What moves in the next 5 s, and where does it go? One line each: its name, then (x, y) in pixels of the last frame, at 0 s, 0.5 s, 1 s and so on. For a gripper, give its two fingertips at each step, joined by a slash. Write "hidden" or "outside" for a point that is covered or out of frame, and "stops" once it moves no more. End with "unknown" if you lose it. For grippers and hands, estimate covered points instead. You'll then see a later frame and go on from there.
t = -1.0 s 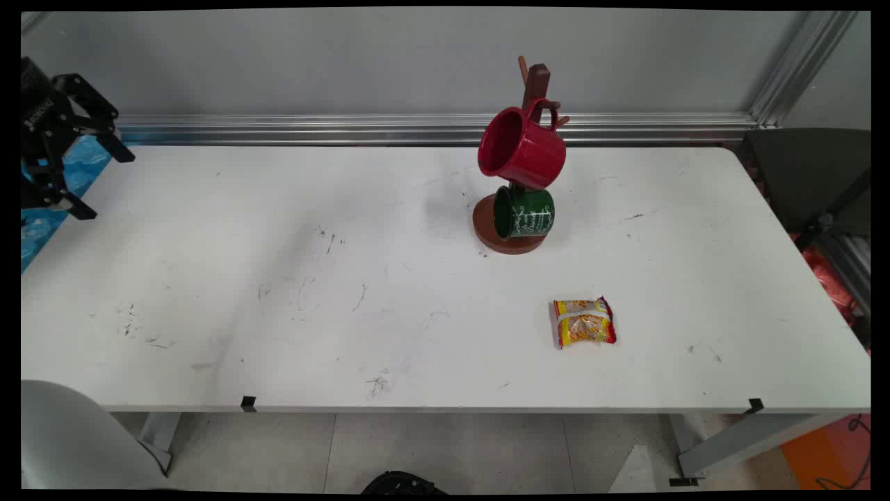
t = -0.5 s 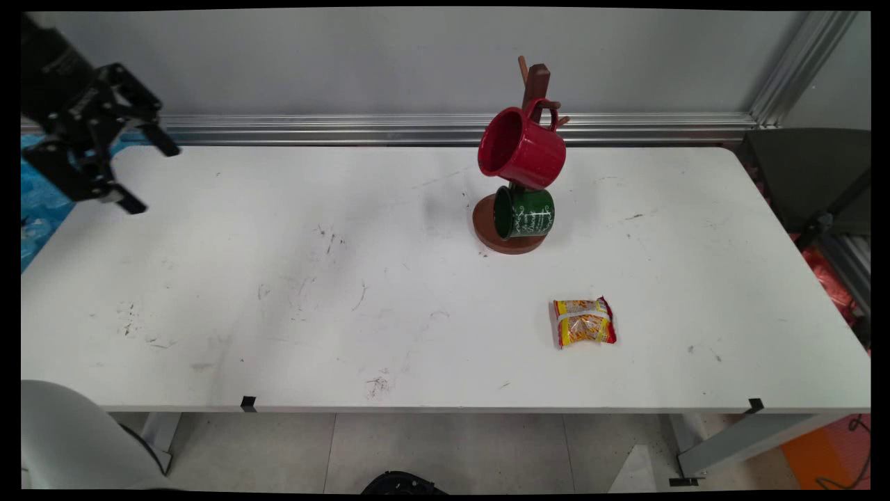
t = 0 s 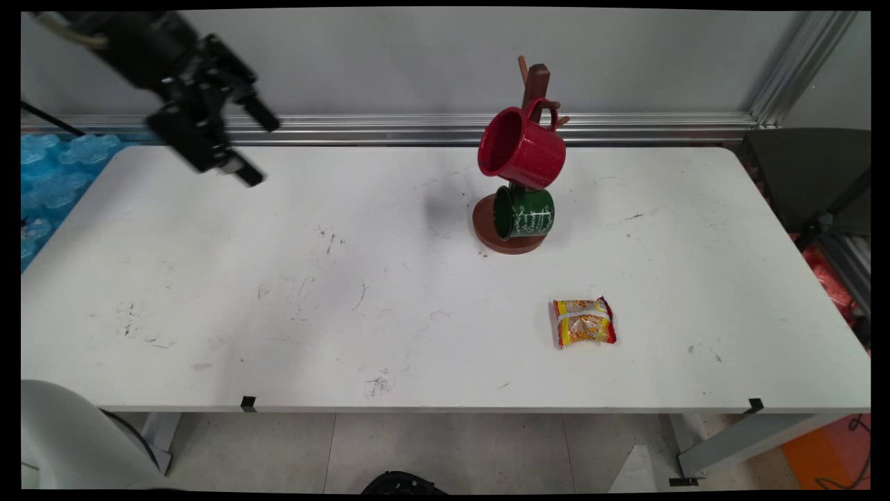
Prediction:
red mug: (523, 145) (523, 145) (523, 145) (523, 145) (523, 145) (523, 145) (522, 144) (523, 143) (530, 142) (538, 141) (482, 139)
black robot gripper: (260, 181)/(277, 125) (379, 148)/(372, 104) (446, 144)/(433, 115) (510, 142)/(492, 128) (538, 157)/(518, 138) (545, 167)/(527, 144) (541, 168)/(530, 148) (539, 167)/(532, 149) (547, 166)/(539, 148) (554, 166)/(546, 148) (493, 166)/(490, 147)

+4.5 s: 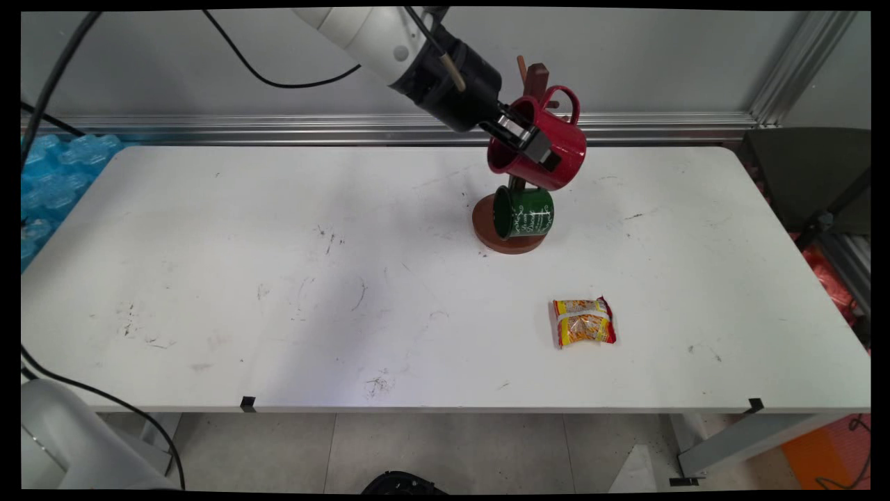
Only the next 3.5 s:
red mug: (538, 141) (478, 139) (419, 138) (386, 148) (353, 159) (322, 170) (311, 186) (313, 195)
black robot gripper: (555, 166)/(547, 147) (489, 166)/(486, 147) (423, 166)/(426, 146) (386, 175)/(393, 154) (350, 185)/(361, 161) (315, 194)/(330, 169) (299, 210)/(320, 185) (299, 217)/(321, 193)

